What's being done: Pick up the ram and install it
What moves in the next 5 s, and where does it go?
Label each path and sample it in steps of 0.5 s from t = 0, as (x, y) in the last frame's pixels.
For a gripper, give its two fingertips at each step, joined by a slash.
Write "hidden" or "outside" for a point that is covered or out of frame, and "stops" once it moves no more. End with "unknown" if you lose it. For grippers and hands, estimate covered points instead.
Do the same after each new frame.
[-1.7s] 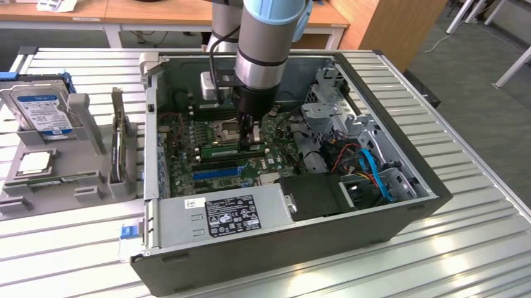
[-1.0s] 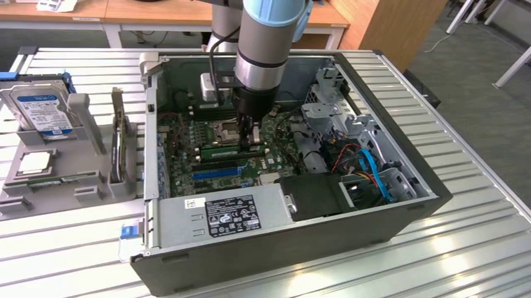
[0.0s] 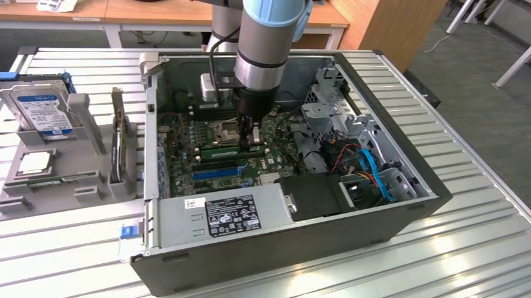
black robot gripper: (244, 151)/(244, 148) (245, 153)/(243, 146) (245, 155)/(243, 145) (246, 156)/(243, 144) (246, 154)/(243, 142) (247, 151)/(243, 139) (247, 148)/(244, 136) (247, 145)/(244, 133) (248, 142)/(245, 130) stops

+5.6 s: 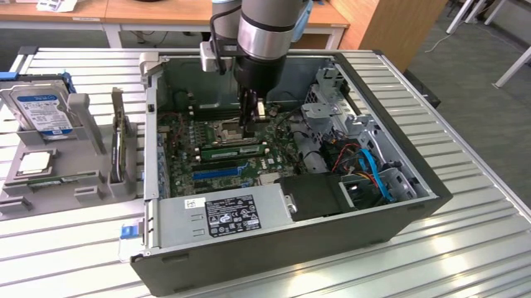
black robot gripper: (249, 137)/(245, 125) (249, 135)/(245, 123) (249, 133)/(246, 121) (250, 130)/(246, 119) (250, 128)/(246, 116) (251, 126)/(247, 114) stops

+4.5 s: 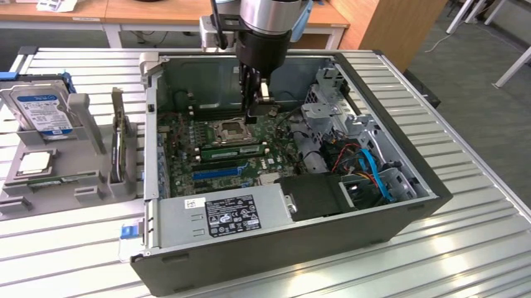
black robot gripper: (251, 124)/(247, 112) (251, 123)/(247, 113) (250, 120)/(249, 115) (250, 119)/(249, 116) (250, 119)/(250, 116) (254, 119)/(253, 115) (258, 118)/(257, 115) (262, 118)/(261, 115) (266, 118)/(265, 114) (268, 117)/(267, 114) (270, 117)/(269, 113)

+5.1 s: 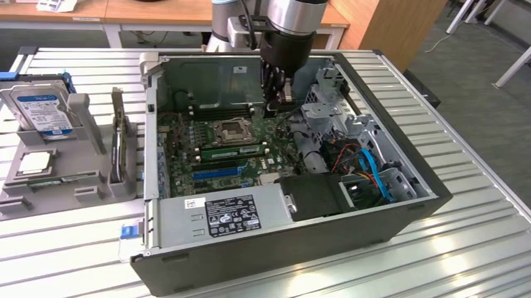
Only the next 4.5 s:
black robot gripper: (270, 117)/(270, 113) (270, 119)/(269, 115) (269, 122)/(268, 119) (268, 125)/(267, 122) (268, 128)/(267, 125) (267, 131)/(266, 127) (266, 133)/(265, 130) (265, 135)/(265, 132) (265, 138)/(265, 135) (265, 141)/(264, 137)

